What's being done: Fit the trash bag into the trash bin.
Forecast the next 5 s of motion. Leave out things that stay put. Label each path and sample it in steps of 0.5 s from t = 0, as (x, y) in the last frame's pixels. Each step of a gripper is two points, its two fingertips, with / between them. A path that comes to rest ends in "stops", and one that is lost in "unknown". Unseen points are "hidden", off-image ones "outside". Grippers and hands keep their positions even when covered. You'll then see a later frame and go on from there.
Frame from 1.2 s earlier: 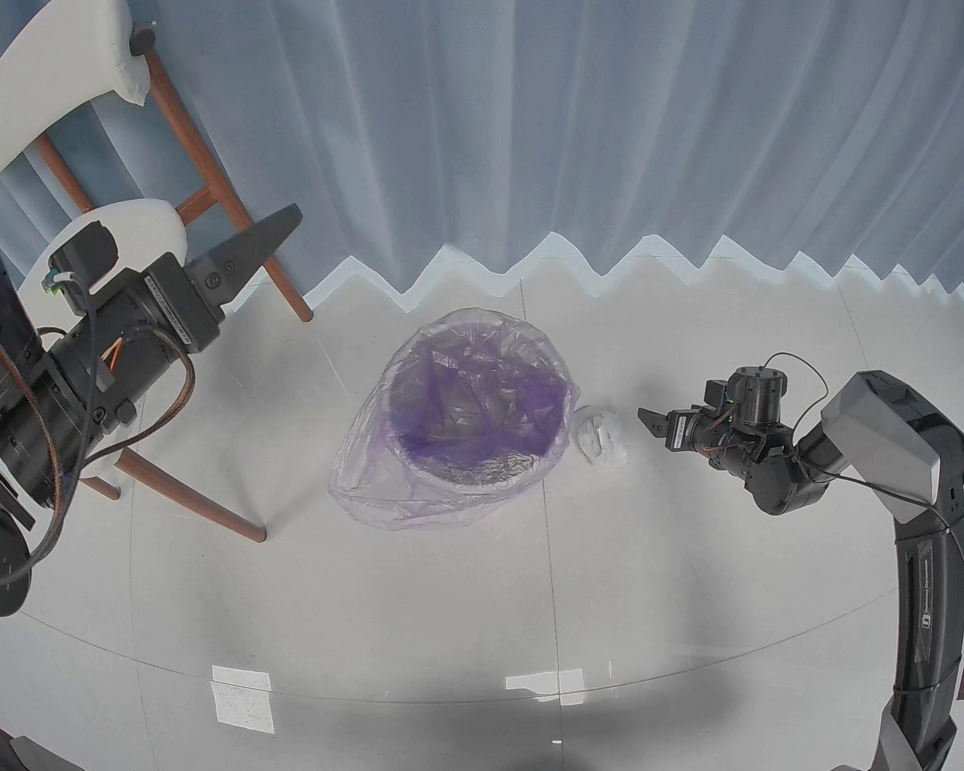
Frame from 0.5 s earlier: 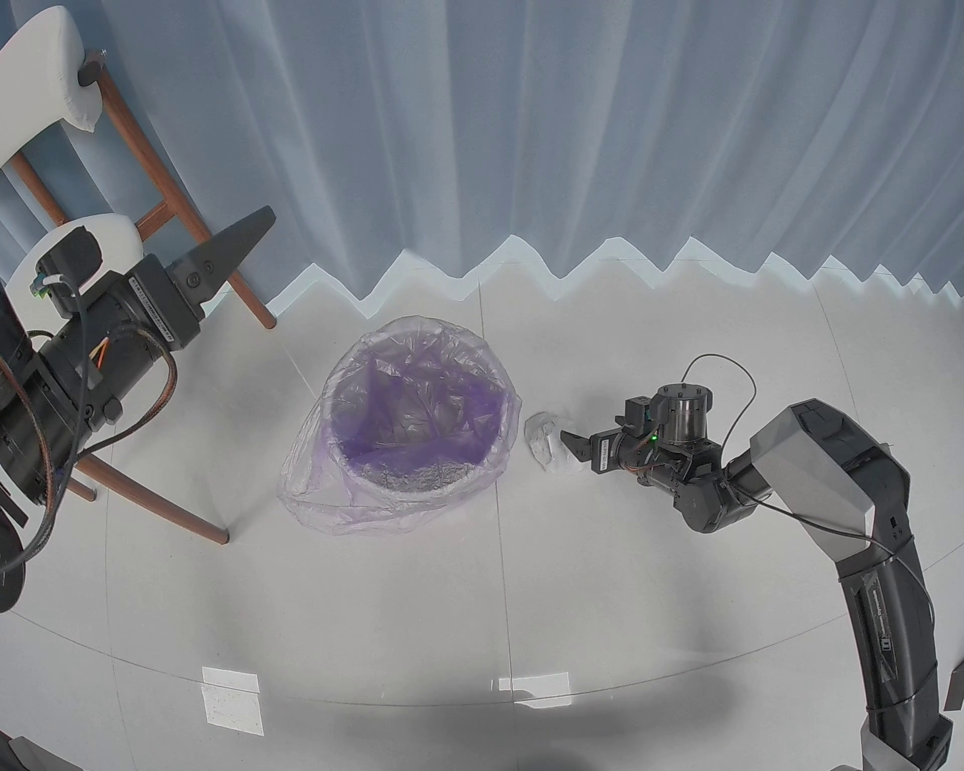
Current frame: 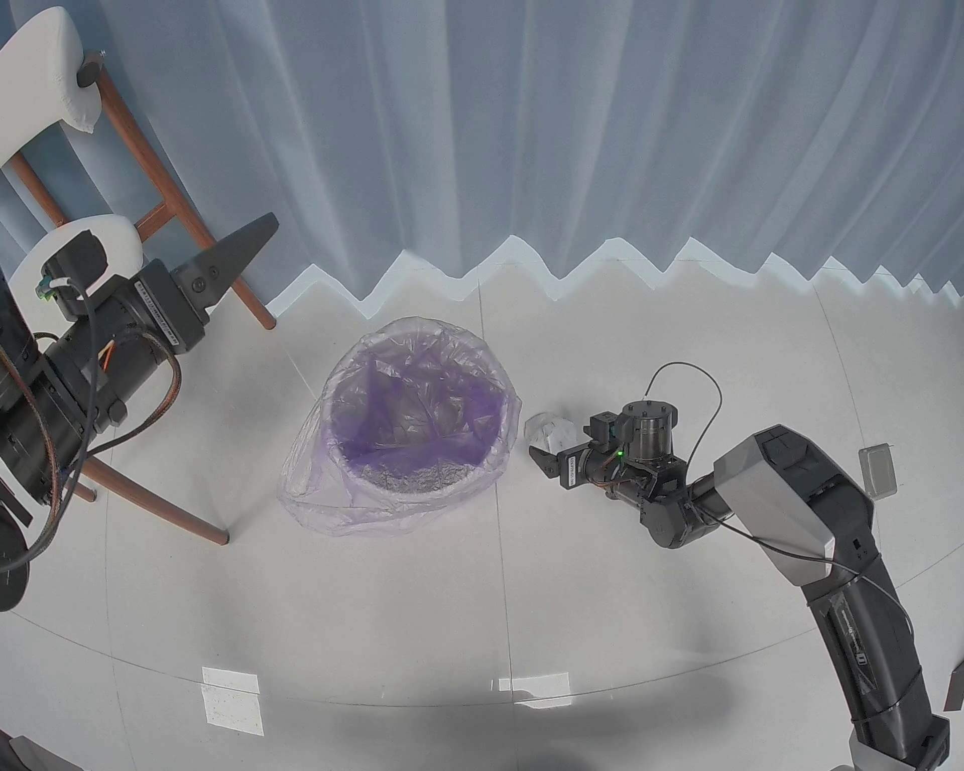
crumpled white wad: (551, 440) (551, 440) (560, 398) (597, 345) (532, 250) (498, 308) (463, 365) (429, 423) (430, 429) (430, 434) (431, 438)
robot's left gripper: (207, 256)/(270, 223) (207, 260)/(271, 229) (204, 259)/(268, 228) (206, 258)/(270, 228) (211, 265)/(276, 236) (224, 277)/(291, 251) (231, 284)/(301, 262) (234, 287)/(304, 266) (232, 286)/(301, 265) (182, 275)/(253, 254) (10, 385)/(47, 373)
robot's right gripper: (536, 450)/(588, 433) (541, 454)/(564, 446) (570, 411)/(574, 410) (614, 351)/(618, 351) (560, 274)/(565, 274) (476, 346)/(480, 346) (433, 372)/(438, 371) (406, 390)/(455, 380) (424, 332)/(485, 325) (610, 274)/(678, 280) (865, 398)/(899, 386)

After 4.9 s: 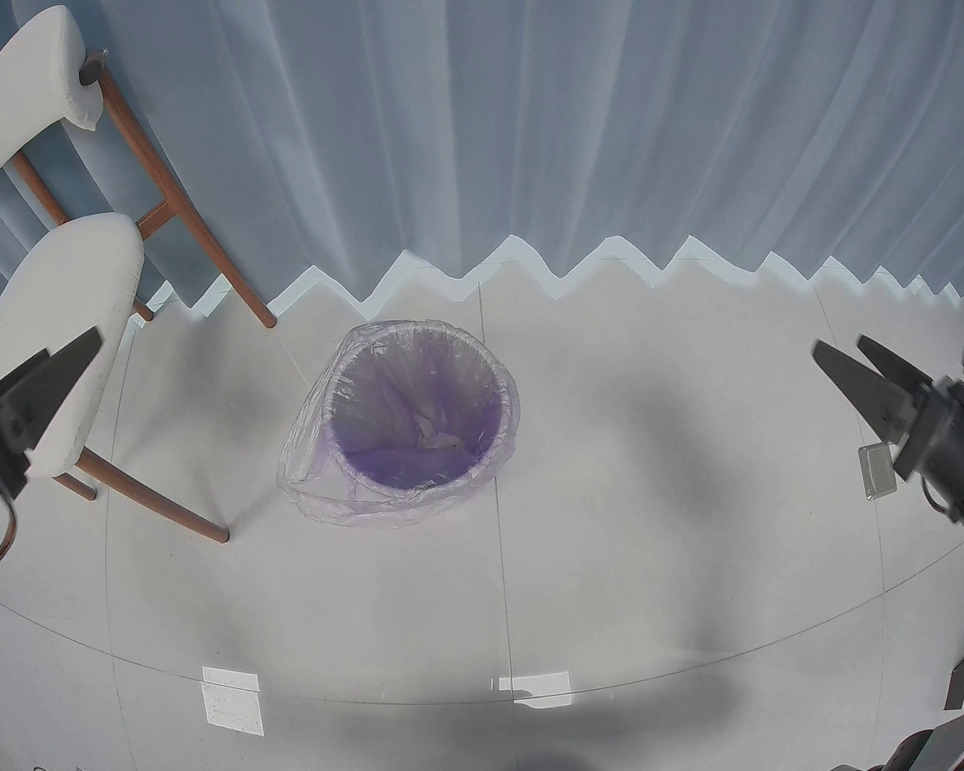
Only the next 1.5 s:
robot's left gripper: (46, 354)/(92, 339) (32, 592)/(91, 626) (51, 648)/(117, 675) (49, 648)/(118, 686)
robot's right gripper: (823, 355)/(864, 351) (902, 613)/(942, 568) (882, 672)/(932, 621) (901, 651)/(954, 613)

